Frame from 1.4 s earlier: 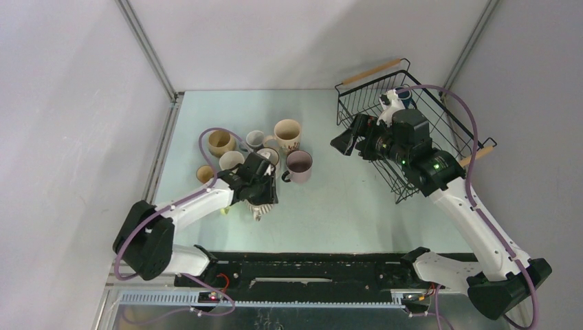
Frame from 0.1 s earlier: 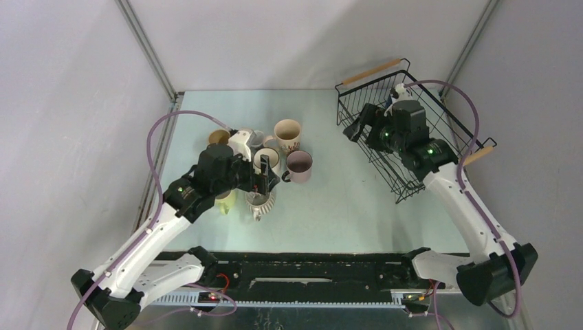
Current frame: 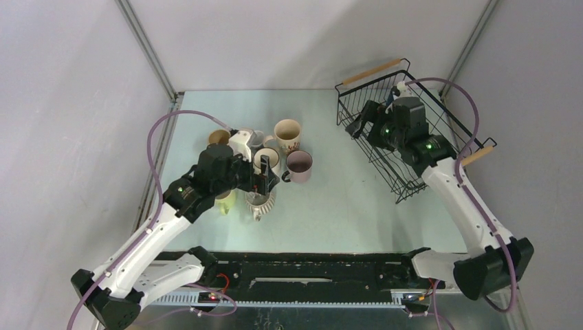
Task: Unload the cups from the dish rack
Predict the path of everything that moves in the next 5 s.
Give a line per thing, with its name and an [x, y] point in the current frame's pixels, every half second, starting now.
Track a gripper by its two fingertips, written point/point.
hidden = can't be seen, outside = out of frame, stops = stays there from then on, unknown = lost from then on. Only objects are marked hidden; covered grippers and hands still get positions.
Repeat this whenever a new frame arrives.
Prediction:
dark blue mug: [398, 101] [398, 101] [398, 101] [398, 101] [398, 101] [396, 101] [394, 100] [392, 99] [386, 102] [379, 105] [373, 108]
robot's right gripper: [348, 128]/[371, 137] [374, 97]/[396, 110] [386, 88]/[404, 103] [400, 79]/[416, 96] [401, 84]/[414, 97] [402, 84]/[413, 96] [400, 88]/[410, 98] [396, 93]/[403, 100] [380, 100]/[386, 106] [369, 93]/[386, 103] [373, 92]/[395, 98]

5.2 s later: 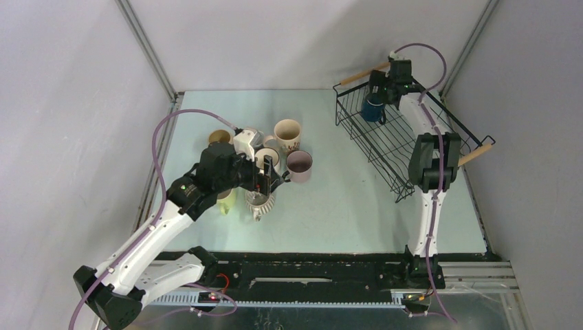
dark blue mug: [373, 108] [372, 108] [370, 109] [369, 109] [370, 109] [371, 108] hidden hidden [363, 99] [342, 115] [319, 123]
robot's left gripper: [260, 171]/[282, 179] [261, 171]/[283, 179] [261, 171]/[283, 180] [262, 171]/[284, 180] [263, 172]/[285, 181] [264, 172]/[285, 181] [266, 174]/[287, 180] [269, 172]/[289, 176] [274, 163]/[293, 162] [285, 145]/[298, 140] [295, 129]/[299, 122]
robot's right gripper: [368, 96]/[389, 100] [363, 112]/[384, 115] [360, 120]/[375, 121] [365, 119]/[375, 120] [368, 123]/[375, 123] [372, 123]/[375, 124] [381, 122]/[384, 123] [395, 111]/[399, 112] [380, 116]/[384, 117] [341, 139]/[345, 139] [318, 147]/[321, 148]

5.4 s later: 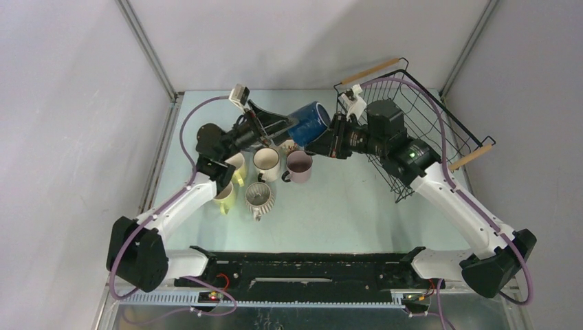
dark blue mug: [308, 124] [303, 125] [300, 124] [299, 137] [294, 171] [295, 192] [296, 194] [291, 195] stops
robot's left gripper: [301, 126]/[298, 119] [298, 123]/[296, 122] [297, 123]/[297, 123] [299, 134]/[299, 134] [298, 173]/[298, 173] [304, 195]/[304, 195] [306, 199]/[306, 199] [300, 203]/[300, 203] [300, 203]/[300, 203] [300, 198]/[307, 201] [296, 186]/[313, 194]
robot's right gripper: [306, 149]/[308, 149] [300, 149]/[302, 149] [295, 149]/[302, 149] [314, 153]/[333, 153] [336, 151]/[360, 153] [347, 147]/[371, 152] [353, 149]/[378, 155] stops

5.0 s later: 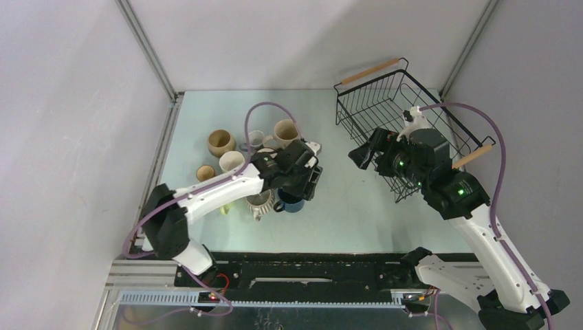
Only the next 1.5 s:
robot's left gripper: [297, 188]/[312, 195] [275, 158]/[300, 165] [253, 151]/[279, 157] [252, 153]/[277, 158]
robot's right gripper: [352, 153]/[376, 158] [347, 151]/[369, 155] [342, 149]/[363, 151] [340, 148]/[361, 151]

